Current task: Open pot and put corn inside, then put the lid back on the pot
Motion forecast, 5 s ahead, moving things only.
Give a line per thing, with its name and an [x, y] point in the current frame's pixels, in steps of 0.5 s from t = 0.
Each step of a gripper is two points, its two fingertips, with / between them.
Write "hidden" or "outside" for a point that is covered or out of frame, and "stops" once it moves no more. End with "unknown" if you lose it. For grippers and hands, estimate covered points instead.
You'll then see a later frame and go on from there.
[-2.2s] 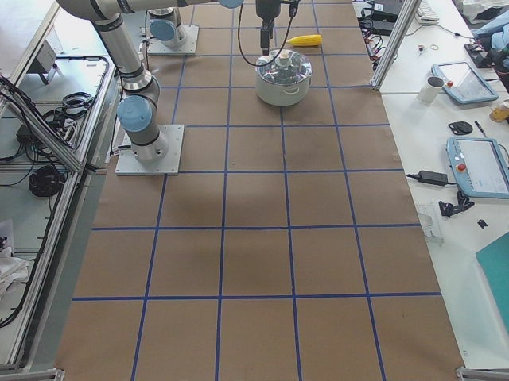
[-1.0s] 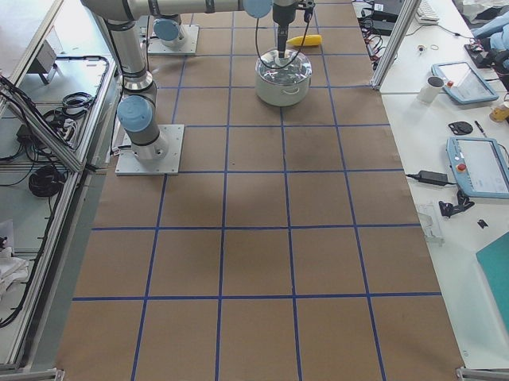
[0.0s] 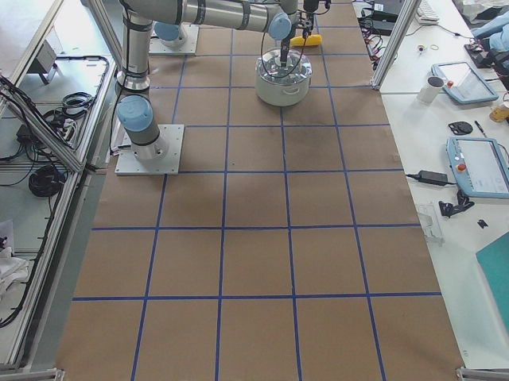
glass pot lid: [283, 67] [284, 65] [281, 60] [274, 55] [266, 58] [264, 60] [263, 61] [263, 61] [264, 61] [269, 61] [277, 62]
yellow corn cob: [305, 40] [305, 40] [303, 34] [301, 21] [295, 23] [289, 39] [285, 52] [284, 62] [283, 73] [283, 79] [283, 79]
left gripper: [284, 66]/[284, 60] [285, 63]/[285, 58] [282, 58]/[282, 54] [274, 53]/[274, 49] [266, 56]/[266, 52] [264, 58]/[264, 54] [263, 59]/[263, 55] [263, 59]/[263, 55] [264, 59]/[264, 55] [269, 59]/[269, 55] [279, 59]/[279, 55]
right gripper: [309, 30]/[309, 24] [310, 39]/[310, 34] [310, 38]/[309, 33] [308, 28]/[307, 22] [301, 30]/[301, 25] [292, 44]/[292, 38] [287, 56]/[287, 51] [287, 64]/[287, 58] [284, 59]/[284, 53] [281, 48]/[281, 42] [278, 34]/[278, 28]

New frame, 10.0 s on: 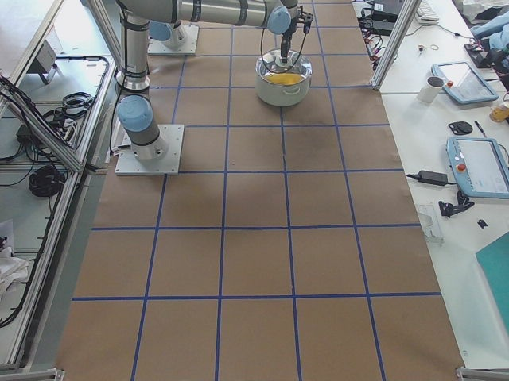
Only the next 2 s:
left gripper: [284, 62]/[284, 56] [273, 54]/[273, 48] [266, 49]/[266, 42] stops

